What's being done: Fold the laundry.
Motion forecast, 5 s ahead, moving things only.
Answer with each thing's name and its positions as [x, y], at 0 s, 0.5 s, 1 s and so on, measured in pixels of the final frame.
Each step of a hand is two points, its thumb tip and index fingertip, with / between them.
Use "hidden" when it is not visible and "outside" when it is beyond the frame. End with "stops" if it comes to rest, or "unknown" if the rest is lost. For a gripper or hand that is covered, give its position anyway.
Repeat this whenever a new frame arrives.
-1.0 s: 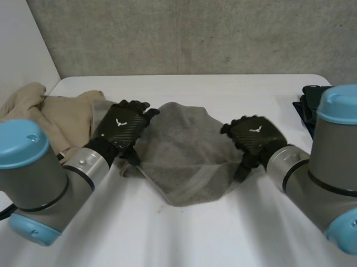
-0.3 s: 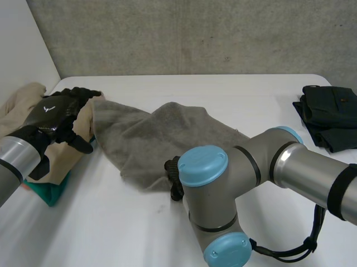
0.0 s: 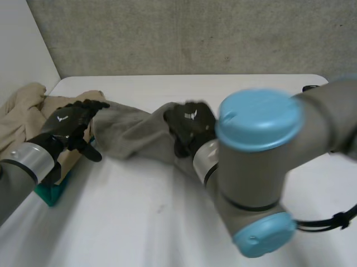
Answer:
gray towel: [170, 140] [166, 133] [210, 131] [196, 79] [184, 54] [186, 140] [186, 138] [184, 135] [185, 119] [188, 82] [192, 45]
left robot hand: [100, 159]/[109, 106] [110, 155]/[111, 109] [100, 113]/[104, 100] [86, 35]/[92, 30] [88, 39]/[94, 32] [124, 166]/[127, 153] [113, 163]/[116, 152] [101, 169]/[105, 156] [94, 172]/[98, 159] outside outside
right robot hand: [179, 155]/[172, 137] [171, 71]/[161, 48] [258, 49]/[253, 31] outside outside [266, 171]/[259, 153] [263, 175]/[254, 145] [276, 160]/[271, 142] [284, 151]/[281, 141] outside outside

